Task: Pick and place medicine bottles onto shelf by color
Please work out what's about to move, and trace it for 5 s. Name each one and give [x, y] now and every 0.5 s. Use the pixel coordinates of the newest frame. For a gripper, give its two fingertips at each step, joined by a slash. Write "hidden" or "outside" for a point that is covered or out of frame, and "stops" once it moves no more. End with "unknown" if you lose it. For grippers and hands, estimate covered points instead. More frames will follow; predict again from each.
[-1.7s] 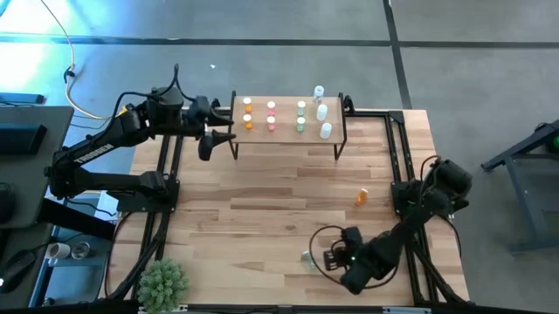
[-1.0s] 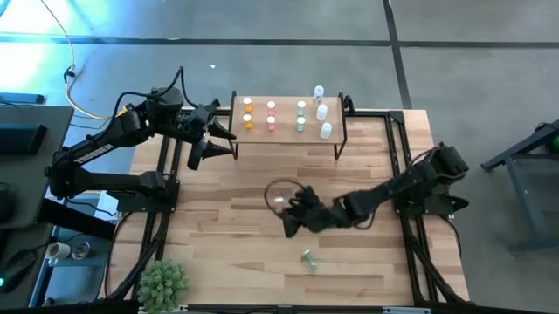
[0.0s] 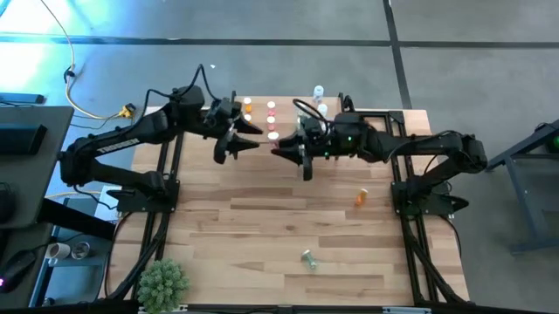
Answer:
pink medicine bottle: [274, 140] [278, 128] [280, 120] [280, 120] [281, 122] [282, 129] [268, 133] [256, 142] [257, 140] stops
robot's left gripper: [261, 134]/[258, 146] [278, 122]/[276, 134] [284, 117]/[284, 128] [286, 120]/[286, 127] [286, 123]/[286, 128] [287, 127]/[287, 132] [270, 131]/[272, 136] [257, 141]/[259, 146] [257, 139]/[259, 144] [261, 138]/[262, 143] [262, 136]/[264, 141]
robot's right gripper: [271, 150]/[271, 146] [278, 135]/[279, 130] [280, 129]/[280, 125] [280, 130]/[280, 125] [280, 131]/[281, 127] [282, 137]/[283, 127] [286, 137]/[288, 125] [285, 107]/[288, 94] [271, 121]/[272, 108] [259, 136]/[260, 124] [258, 141]/[259, 129]

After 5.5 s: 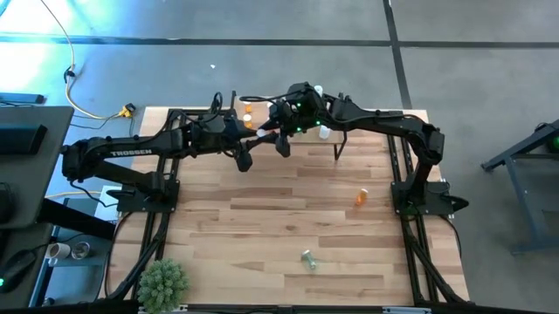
pink medicine bottle: [260, 136] [260, 136] [261, 135] [263, 132] [267, 130] [269, 129] [270, 131] stops
robot's left gripper: [262, 134]/[264, 140] [262, 134]/[264, 139] [261, 133]/[265, 142] [257, 130]/[262, 143] [243, 117]/[249, 129] [233, 113]/[241, 125] stops
robot's right gripper: [258, 140]/[258, 131] [258, 138]/[258, 133] [259, 137]/[259, 132] [263, 125]/[264, 120] [270, 109]/[271, 104] [266, 136]/[267, 131] [266, 136]/[267, 131] stops

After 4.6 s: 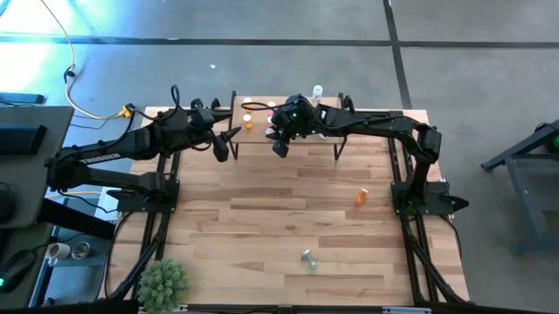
robot's right gripper: [268, 136]/[269, 131] [269, 138]/[272, 131] [269, 137]/[272, 129] [268, 135]/[272, 127] [268, 136]/[272, 128] [267, 133]/[270, 125] [267, 128]/[271, 120] [278, 139]/[283, 131] [290, 175]/[295, 167] [309, 196]/[315, 188] [340, 198]/[349, 194]

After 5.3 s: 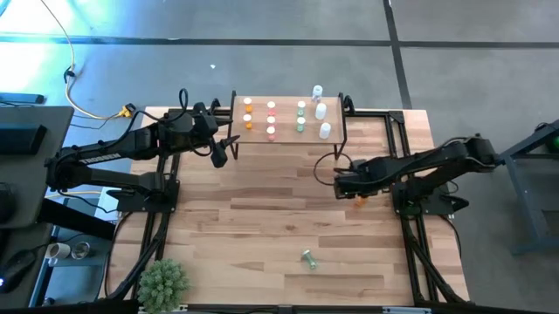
orange medicine bottle: [362, 197] hidden hidden hidden hidden hidden [301, 171] [289, 172] [273, 176] [271, 188] [271, 186]
robot's left gripper: [233, 122]/[239, 136] [233, 122]/[239, 136] [233, 122]/[239, 136] [233, 122]/[239, 136] [233, 122]/[239, 136] [234, 125]/[240, 139] [239, 142]/[241, 155] [242, 161]/[243, 171] [248, 171]/[249, 180] [260, 177]/[262, 185] [266, 178]/[269, 185]
robot's right gripper: [350, 193]/[359, 191] [358, 194]/[368, 195] [359, 195]/[367, 198] [356, 198]/[364, 202] [357, 201]/[361, 203] [333, 204]/[336, 204] [307, 187]/[309, 186] [289, 171]/[290, 169] [275, 183]/[276, 180] [275, 195]/[275, 191] [275, 194]/[275, 190]

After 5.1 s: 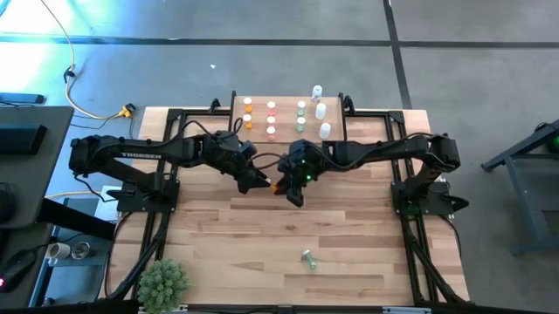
orange medicine bottle: [272, 186] [272, 183] [272, 180] [273, 179] [272, 180] [265, 172] [249, 150] [242, 135] [244, 125] [249, 124] [250, 127]
robot's left gripper: [267, 178]/[269, 185] [268, 177]/[271, 184] [270, 178]/[271, 182] [272, 177]/[273, 181] [270, 178]/[271, 182] [263, 171]/[265, 175] [244, 147]/[247, 151] [233, 126]/[236, 131] [241, 124]/[245, 128] [242, 129]/[246, 133] [244, 130]/[248, 134]
robot's right gripper: [275, 192]/[275, 189] [274, 191]/[275, 188] [274, 187]/[275, 184] [274, 187]/[275, 183] [276, 185]/[278, 177] [285, 168]/[288, 159] [290, 156]/[294, 146] [292, 138]/[299, 131] [297, 130]/[304, 122] stops

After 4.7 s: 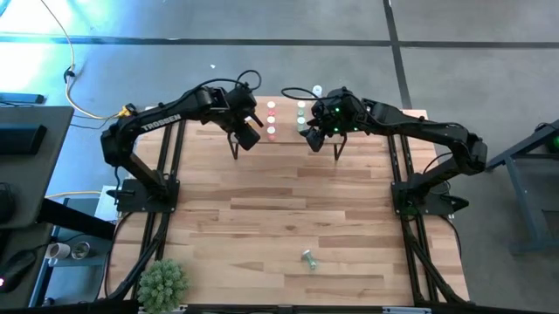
robot's left gripper: [242, 128]/[246, 133] [244, 131]/[248, 135] [244, 130]/[248, 134] [245, 130]/[249, 134] [245, 130]/[249, 135] [244, 130]/[250, 137] [246, 126]/[253, 133] [243, 111]/[249, 119] [230, 121]/[237, 130] [232, 144]/[237, 152] [234, 163]/[237, 172]
robot's right gripper: [300, 133]/[307, 124] [300, 133]/[307, 124] [300, 132]/[307, 124] [300, 132]/[307, 123] [300, 132]/[307, 123] [302, 133]/[308, 125] [302, 134]/[308, 125] [303, 135]/[310, 126] [305, 154]/[311, 146] [304, 176]/[312, 169] [313, 209]/[323, 204]

